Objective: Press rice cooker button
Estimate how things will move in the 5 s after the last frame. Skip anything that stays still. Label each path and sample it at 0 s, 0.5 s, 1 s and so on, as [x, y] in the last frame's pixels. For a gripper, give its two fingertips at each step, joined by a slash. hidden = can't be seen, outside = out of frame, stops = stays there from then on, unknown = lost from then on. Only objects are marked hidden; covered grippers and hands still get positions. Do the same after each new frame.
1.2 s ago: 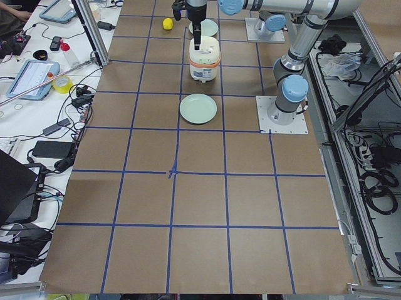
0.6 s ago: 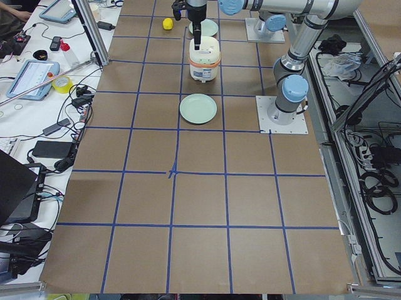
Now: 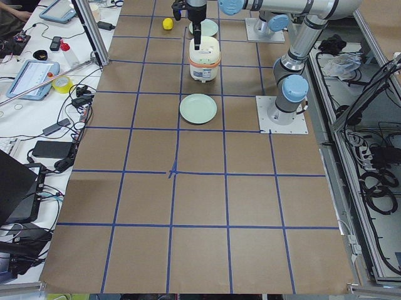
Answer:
right gripper: outside [200, 16]/[200, 15] [201, 21]/[201, 20] [203, 30]/[203, 28] [204, 38]/[204, 36] [203, 38]/[203, 37] [203, 38]/[203, 37] outside outside outside outside

